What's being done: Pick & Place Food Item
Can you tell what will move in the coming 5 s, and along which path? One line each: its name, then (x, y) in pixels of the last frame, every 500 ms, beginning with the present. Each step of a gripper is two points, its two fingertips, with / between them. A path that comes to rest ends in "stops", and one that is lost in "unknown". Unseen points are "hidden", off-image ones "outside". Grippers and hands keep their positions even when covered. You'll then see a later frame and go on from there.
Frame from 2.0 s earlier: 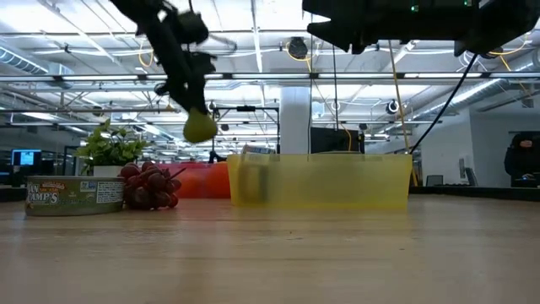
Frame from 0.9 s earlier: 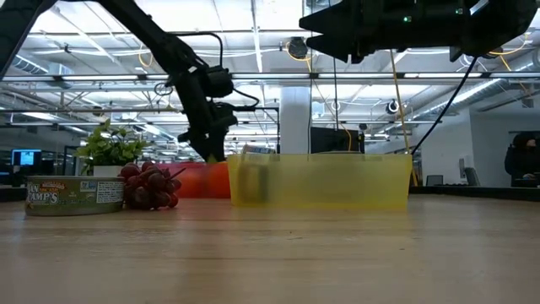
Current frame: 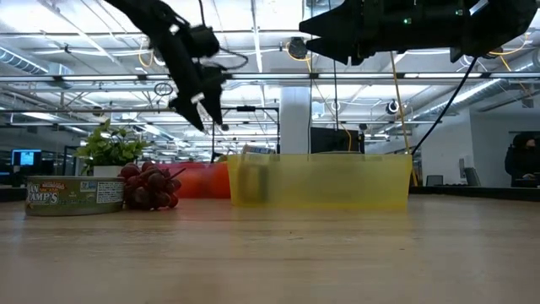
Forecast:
bunch of red grapes: (149, 186) (149, 186) (149, 186) (149, 186) (149, 186) (153, 185) (163, 180) (173, 175) (182, 169) (207, 164) (233, 159)
robot's left gripper: (205, 131)/(222, 126) (181, 95)/(190, 78) (128, 140)/(126, 130) (146, 161)/(143, 154) (143, 175)/(134, 174) (154, 194)/(150, 202) (166, 186)/(178, 189) (182, 184)/(190, 185) (191, 169)/(191, 169) (231, 104)/(233, 104) (260, 110)/(262, 109)
robot's right gripper: (297, 29)/(303, 47) (298, 24)/(303, 45) (301, 13)/(303, 37) stops

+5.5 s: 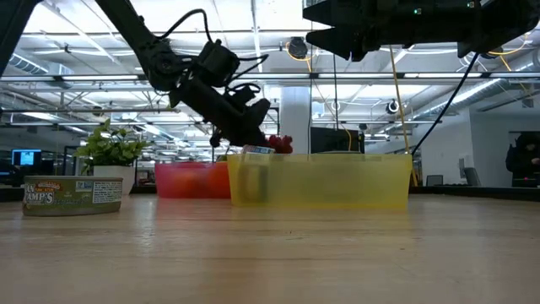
bunch of red grapes: (260, 154) (253, 160) (247, 170) (246, 175) hidden hidden hidden hidden hidden hidden hidden
green-labelled tuna can: (73, 196) (73, 196) (73, 196) (73, 196) (73, 196) (73, 196) (78, 196) (92, 197) (106, 197) (120, 198) (134, 198)
robot's left gripper: (267, 147)/(269, 146) (258, 157)/(260, 157) (250, 166)/(253, 166) (247, 169)/(252, 168) (246, 156)/(263, 148) (219, 110)/(231, 91) (119, 96)/(119, 74) (49, 124)/(29, 119) (49, 185)/(43, 193) (158, 153)/(160, 136) (113, 131)/(103, 127)
robot's right gripper: (301, 16)/(303, 40) (301, 17)/(303, 41) (301, 18)/(303, 41) (301, 18)/(303, 41) (301, 18)/(303, 41) (301, 19)/(303, 42) (302, 22)/(304, 45) outside/(301, 19) outside/(301, 25) outside/(301, 26) outside/(300, 22)

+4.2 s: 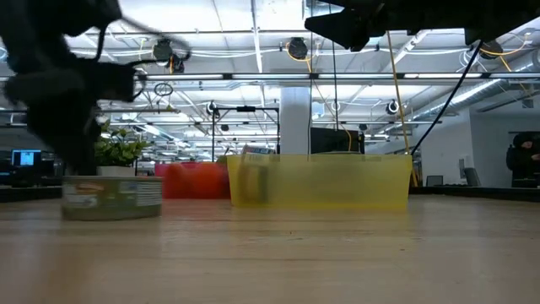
green-labelled tuna can: (111, 198) (125, 198) (137, 198) (137, 198) (140, 198) (155, 198) (171, 198) (178, 198) (180, 198) (184, 198) (188, 198)
robot's left gripper: (95, 183)/(89, 181) (152, 123)/(135, 103) (86, 153)/(85, 153) (102, 140)/(102, 140) (89, 170)/(89, 169) (99, 175)/(98, 175) (110, 193)/(109, 193) (114, 193)/(113, 193) (115, 193)/(115, 193) (122, 193)/(122, 193) (127, 192)/(127, 192)
robot's right gripper: outside/(301, 25) outside/(301, 26) outside/(284, 6) (204, 44)/(213, 63) (188, 54)/(199, 74) (191, 59)/(200, 78) (220, 121)/(216, 116) (211, 221)/(201, 170) (223, 220)/(212, 167) (224, 234)/(213, 181) (223, 241)/(212, 187)

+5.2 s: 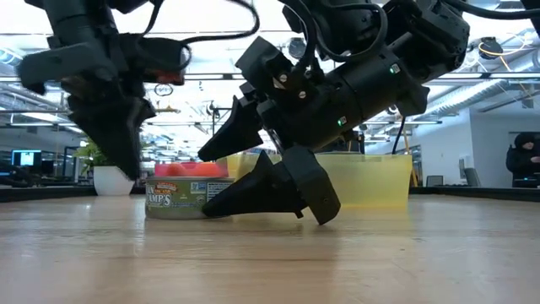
green-labelled tuna can: (190, 198) (190, 198) (204, 198) (208, 186) (190, 172) (179, 168) (222, 108) (279, 70) (311, 125) (310, 154) (305, 162)
robot's left gripper: (136, 177)/(136, 177) (159, 161)/(159, 161) (152, 188)/(152, 188) (141, 194)/(141, 195) (141, 195)/(141, 195) (144, 195)/(144, 196) (174, 153)/(174, 153) (201, 137)/(201, 136) (210, 135)/(210, 135) (210, 137)/(210, 136) (208, 140)/(208, 140)
robot's right gripper: (224, 241)/(213, 188) (220, 237)/(211, 185) (219, 236)/(211, 184) (233, 245)/(220, 192) (233, 232)/(223, 183) (217, 207)/(212, 185) (240, 138)/(237, 119) (308, 76)/(309, 64) (326, 132)/(323, 117) (324, 159)/(318, 144) (314, 155)/(306, 125)

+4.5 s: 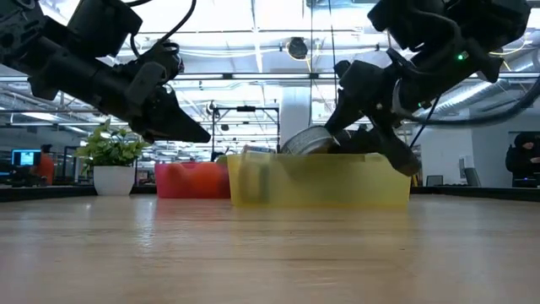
green-labelled tuna can: (310, 154) (305, 162) (299, 170) stops
robot's left gripper: (210, 137)/(210, 136) (208, 140)/(208, 140) (208, 141)/(208, 140) (165, 70)/(164, 68) (121, 45)/(119, 43) (122, 82)/(121, 80) (128, 79)/(127, 77) stops
robot's right gripper: (324, 159)/(318, 144) (314, 155)/(306, 125) (299, 115)/(305, 100) (354, 34)/(355, 43) (431, 31)/(421, 49) (445, 39)/(429, 61) (458, 32)/(434, 56) (462, 53)/(435, 72) (462, 59)/(434, 75) stops

